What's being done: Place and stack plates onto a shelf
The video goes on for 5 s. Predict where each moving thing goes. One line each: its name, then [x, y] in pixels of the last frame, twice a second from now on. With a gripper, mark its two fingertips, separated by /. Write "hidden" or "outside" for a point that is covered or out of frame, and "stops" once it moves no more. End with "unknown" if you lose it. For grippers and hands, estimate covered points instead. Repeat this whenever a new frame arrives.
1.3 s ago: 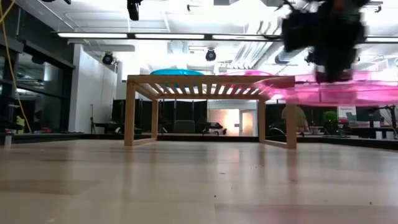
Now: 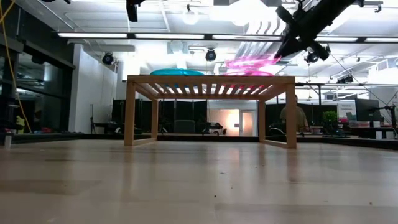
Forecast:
translucent pink plate: [252, 63] [249, 70] [248, 72] stops
robot's left gripper: outside outside outside outside outside outside outside outside [100, 23]/[100, 23] [93, 43]/[93, 43] [97, 53]/[97, 53]
robot's right gripper: [277, 58]/[277, 58] [274, 64]/[274, 64] [266, 60]/[276, 69] [264, 3]/[266, 22] outside outside outside outside outside outside outside

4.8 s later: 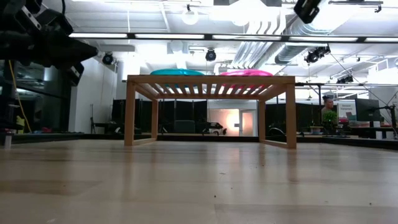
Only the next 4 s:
robot's right gripper: outside outside [323, 35]/[323, 35] [309, 60]/[309, 60] stops

